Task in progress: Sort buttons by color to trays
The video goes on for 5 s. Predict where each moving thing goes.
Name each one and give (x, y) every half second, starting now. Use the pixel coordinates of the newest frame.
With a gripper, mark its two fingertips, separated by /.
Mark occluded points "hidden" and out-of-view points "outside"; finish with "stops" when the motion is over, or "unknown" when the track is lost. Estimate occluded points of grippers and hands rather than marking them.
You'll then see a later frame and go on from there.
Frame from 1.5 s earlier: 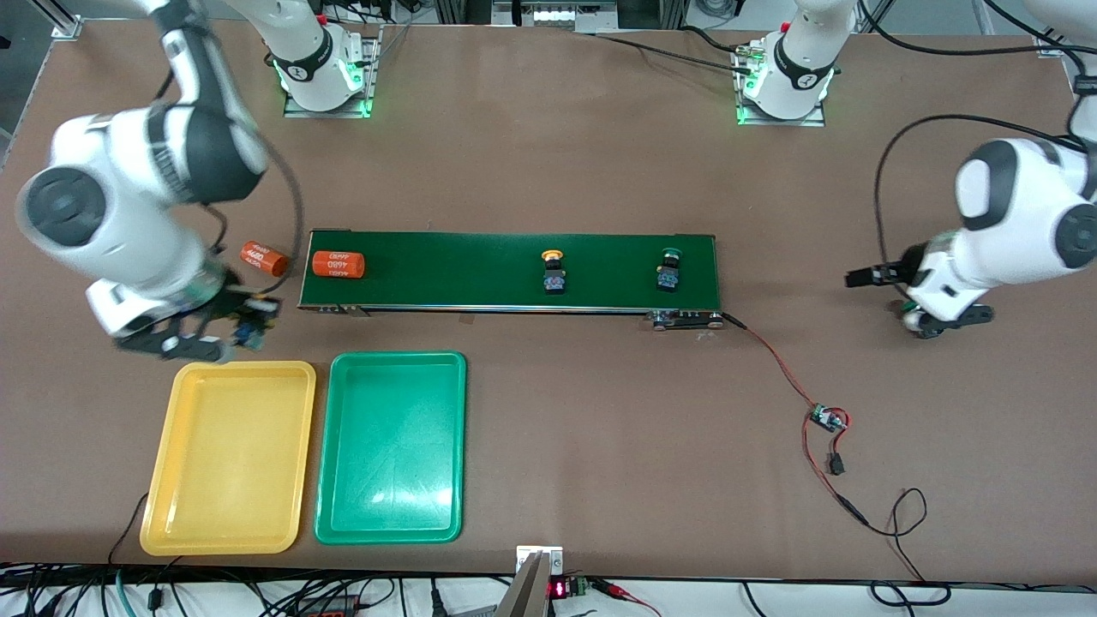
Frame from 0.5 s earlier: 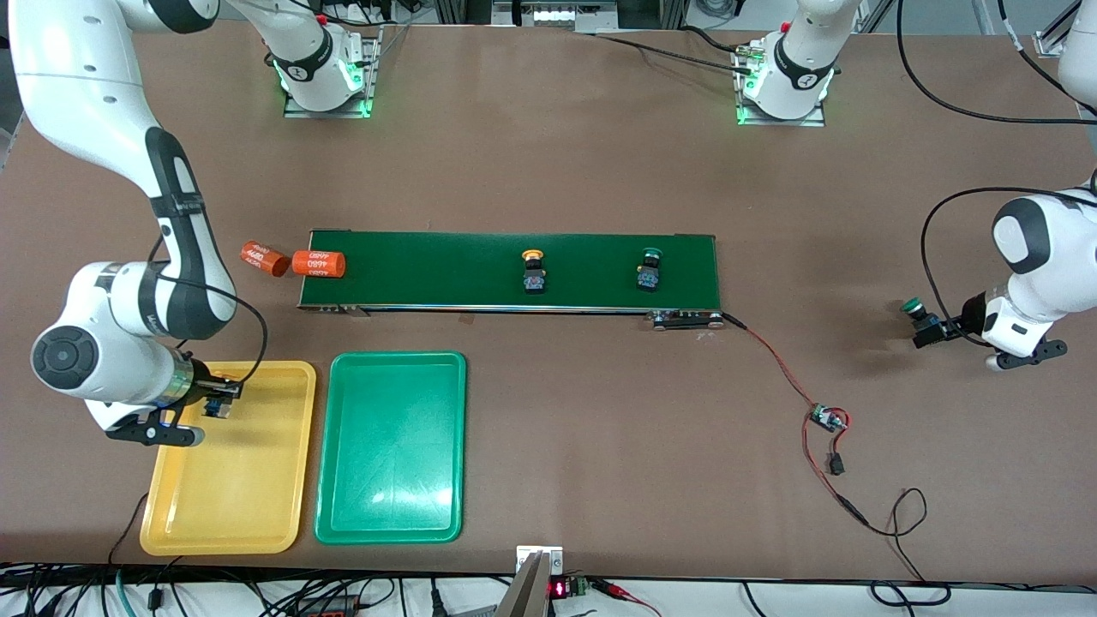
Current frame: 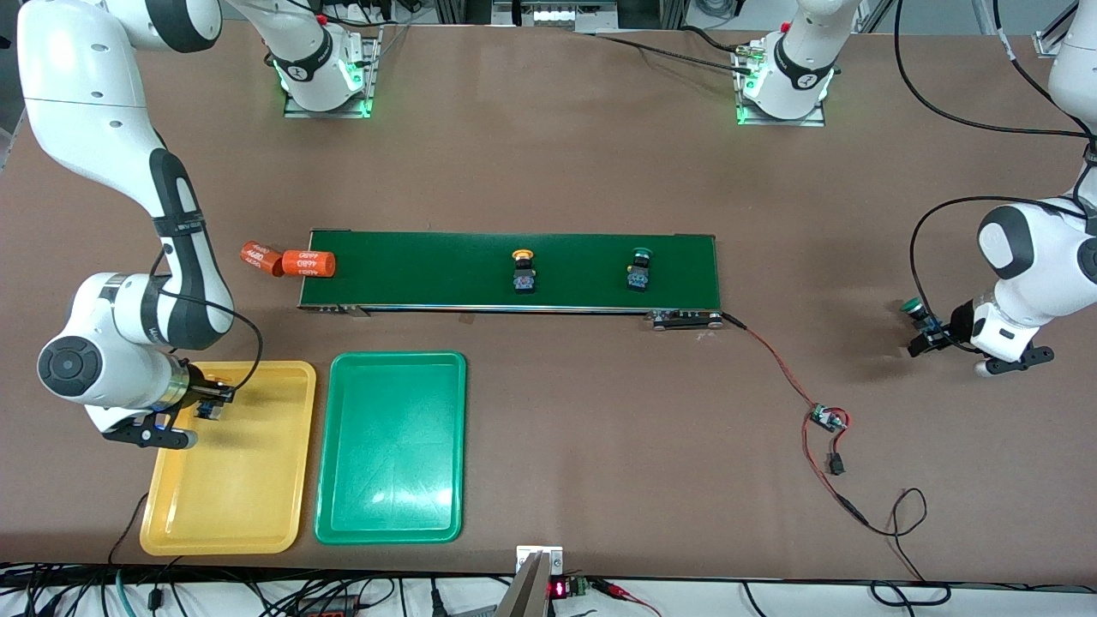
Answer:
orange cylinder: (308, 262) (290, 275) (271, 288) (264, 300) stops
yellow push button: (523, 271) (512, 271) (502, 271) (494, 269) (483, 269) (472, 269) (462, 269) (454, 269) (446, 269) (438, 269) (422, 282)
green push button: (639, 269) (629, 269) (619, 269) (608, 268) (599, 267) (589, 267) (579, 267) (569, 267) (560, 267) (550, 267) (541, 267)
robot's left gripper: (912, 353)/(937, 346) (922, 348)/(923, 348) (940, 327)/(940, 327) (929, 313)/(942, 311) (927, 315)/(953, 309) (921, 292)/(954, 301) (933, 289)/(958, 316) (925, 284)/(945, 325) (918, 284)/(934, 325) (916, 280)/(931, 321) (919, 284)/(930, 315)
robot's right gripper: (210, 392)/(227, 395) (193, 388)/(239, 396) (232, 353)/(282, 364) (252, 254)/(304, 264) (362, 199)/(412, 207) (394, 213)/(442, 218) (405, 235)/(451, 240) (417, 262)/(462, 267) (418, 268)/(463, 272) (429, 276)/(453, 278) (423, 287)/(442, 290)

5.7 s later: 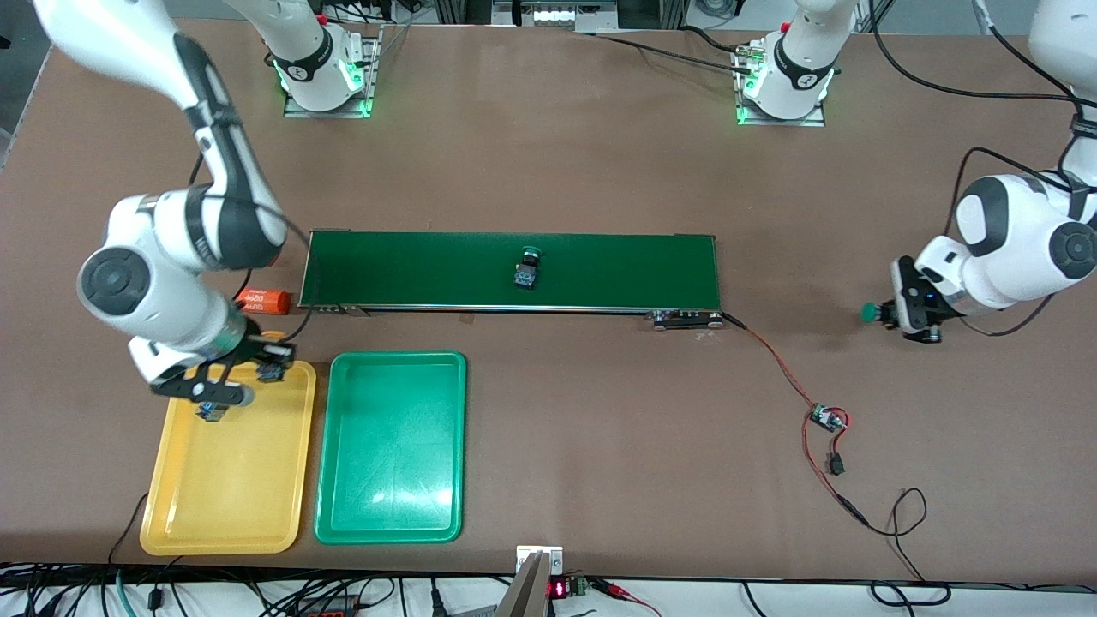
yellow push button: (271, 360) (264, 373) (257, 386) (251, 398) (252, 404) (264, 406) stops
green push button: (528, 267) (518, 267) (508, 267) (498, 267) (487, 267) (477, 267) (466, 267) (455, 267) (444, 267) (433, 267) (412, 275)
green push button: (883, 314) (816, 294) (749, 273) (682, 253) (670, 256) (664, 259) (653, 267) (643, 269) (633, 269) (623, 269) (612, 269)
robot's left gripper: (888, 308)/(892, 327) (790, 282)/(801, 301) (706, 258)/(725, 269) (670, 256)/(691, 259) (660, 264)/(680, 264) (655, 263)/(678, 264) (649, 271)/(695, 272) (746, 318)/(794, 308) (874, 323)/(929, 314) (957, 272)/(1023, 265) (952, 262)/(1021, 260)
robot's right gripper: (265, 360)/(287, 364) (244, 379)/(264, 382) (249, 383)/(269, 386) (243, 397)/(263, 400) (244, 405)/(265, 408) (230, 402)/(276, 410) (273, 356)/(319, 368) (337, 277)/(382, 291) (384, 252)/(428, 269) (393, 252)/(435, 269) (403, 262)/(443, 275)

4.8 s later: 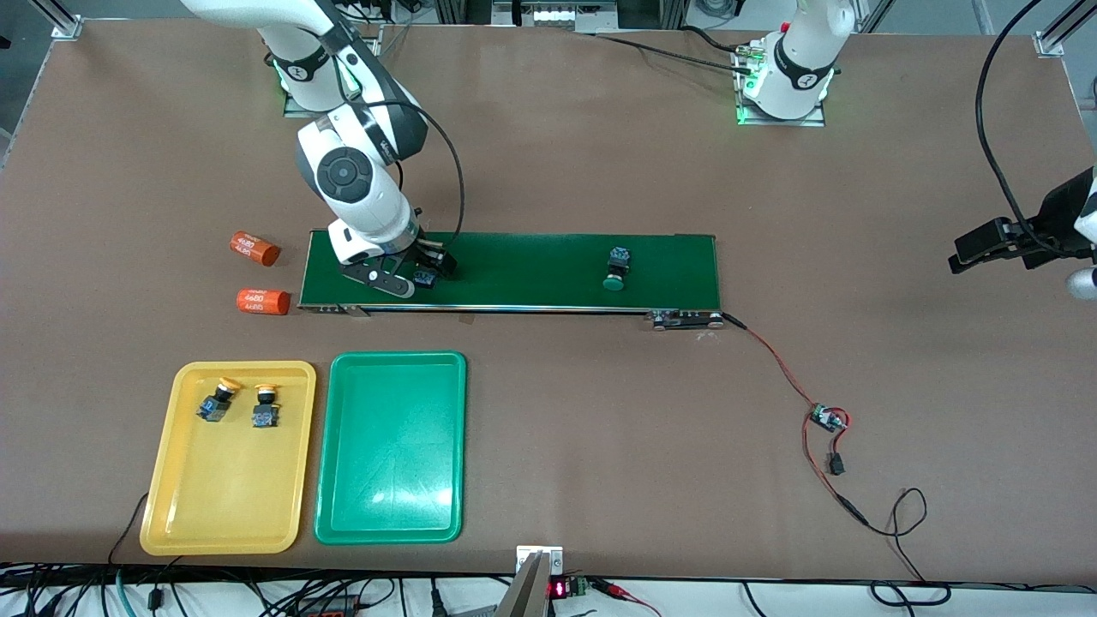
green push button: (428, 267) (395, 283) (361, 298) (340, 363) (351, 390) (361, 395) (367, 397) stops
green push button: (617, 269) (606, 269) (595, 269) (584, 269) (574, 269) (563, 269) (552, 268) (541, 267) (531, 267) (521, 267) (510, 267)
robot's right gripper: (401, 257)/(442, 272) (407, 270)/(431, 278) (353, 296)/(376, 301) (327, 373)/(350, 371) (338, 400)/(359, 396) (355, 401)/(379, 395) (333, 401)/(378, 394) (308, 329)/(359, 330) (329, 249)/(379, 258) (374, 235)/(420, 251) (432, 233)/(478, 244)

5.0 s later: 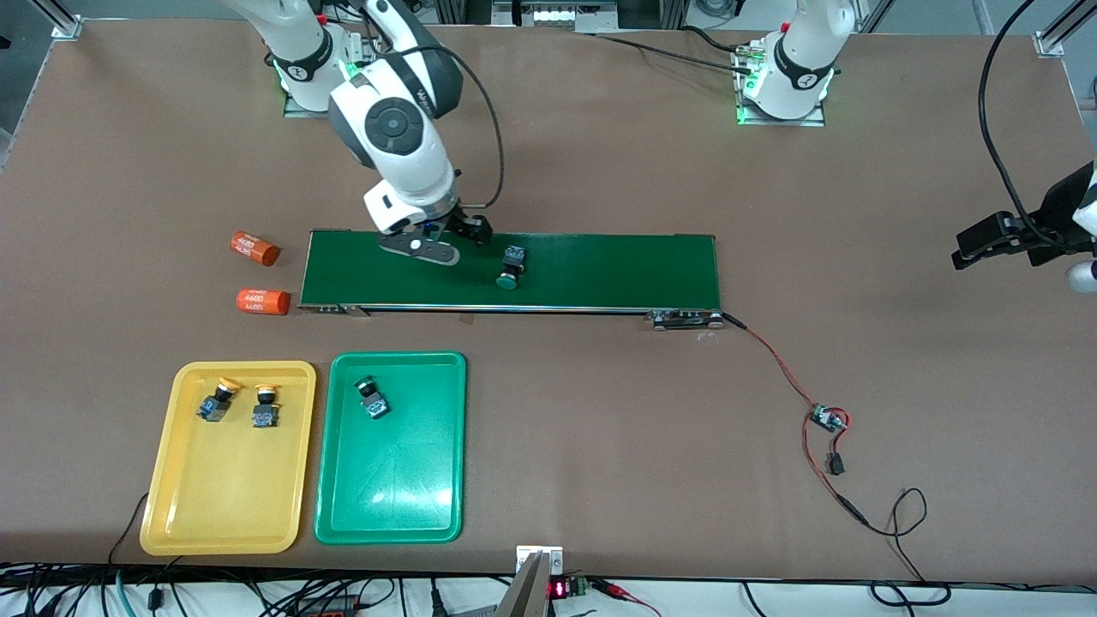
green push button: (511, 267) (500, 267) (492, 268) (482, 272) (451, 291) (410, 346) (398, 406) (410, 412) stops
robot's right gripper: (430, 233)/(476, 244) (461, 237)/(506, 244) (468, 248)/(512, 255) (470, 280)/(502, 285) (441, 293)/(460, 297) (386, 355)/(407, 354) (392, 420)/(410, 418) (386, 424)/(419, 420) (336, 420)/(384, 416) (173, 335)/(235, 337) (83, 216)/(151, 220)

